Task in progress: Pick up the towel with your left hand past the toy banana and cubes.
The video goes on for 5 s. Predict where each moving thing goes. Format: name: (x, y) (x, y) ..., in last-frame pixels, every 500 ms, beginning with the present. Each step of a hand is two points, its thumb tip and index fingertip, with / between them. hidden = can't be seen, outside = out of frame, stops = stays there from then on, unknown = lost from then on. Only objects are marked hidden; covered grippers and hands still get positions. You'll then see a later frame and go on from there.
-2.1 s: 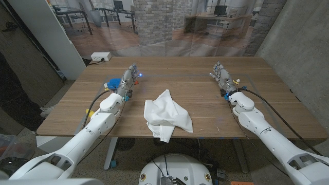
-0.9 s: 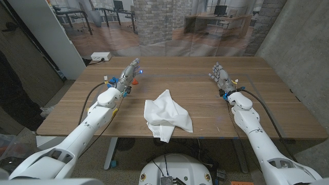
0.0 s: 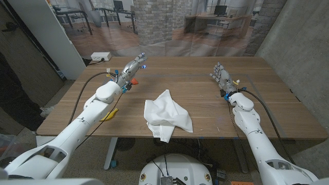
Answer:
left hand: (147, 59)/(144, 53) (150, 59)/(147, 52) (153, 59)/(151, 51) (157, 59)/(154, 50) (161, 61)/(160, 51) (166, 63)/(165, 51) (169, 65)/(169, 52) (170, 67)/(170, 54) (172, 70)/(172, 57) (173, 74)/(175, 60) (175, 79)/(177, 64)

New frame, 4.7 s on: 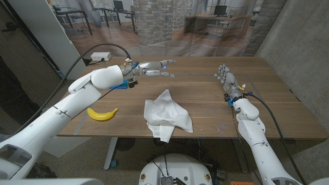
left hand: (174, 76)/(176, 61) (175, 81)/(178, 66) (175, 85)/(178, 71) (174, 89)/(178, 76) (172, 92)/(177, 80) (170, 95)/(176, 84) (168, 98)/(175, 87) (166, 100)/(174, 90) (163, 103)/(173, 92) (162, 106)/(173, 94) (161, 109)/(174, 96)

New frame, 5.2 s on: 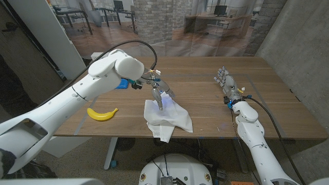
left hand: (161, 110)/(174, 97) (162, 113)/(176, 100) (166, 115)/(179, 102) (166, 117)/(181, 105) (166, 120)/(181, 108) (165, 123)/(180, 111) (165, 124)/(179, 113) (166, 125)/(179, 114) (167, 126)/(179, 115) (166, 125)/(177, 115) (166, 121)/(175, 115)
right hand: (214, 78)/(219, 70) (214, 78)/(218, 70) (214, 78)/(218, 70) (214, 79)/(219, 71) (215, 80)/(220, 73) (217, 82)/(221, 74) (218, 82)/(222, 75) (218, 83)/(222, 76) stops

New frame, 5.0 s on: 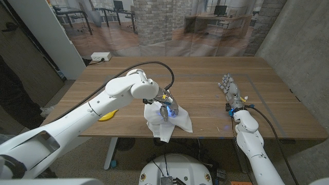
white towel: (167, 116) (163, 118) (161, 118) (161, 114) (163, 111) (165, 108) (167, 105) (170, 103) (173, 100) (177, 97) (181, 94)
left hand: (166, 121)/(175, 115) (167, 116)/(172, 114) (168, 110)/(173, 108) (168, 105)/(174, 104) (170, 99)/(176, 97) (173, 93)/(178, 91) (176, 88)/(180, 85) (178, 83)/(183, 81) (180, 79)/(184, 76) (180, 74)/(186, 70) (182, 70)/(187, 65)

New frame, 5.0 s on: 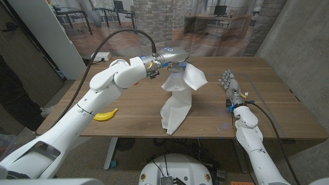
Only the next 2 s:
white towel: (181, 94) (186, 91) (187, 88) (189, 83) (189, 79)
left hand: (182, 70)/(187, 65) (184, 66)/(189, 61) (184, 62)/(189, 56) (182, 57)/(188, 51) (181, 53)/(188, 47)

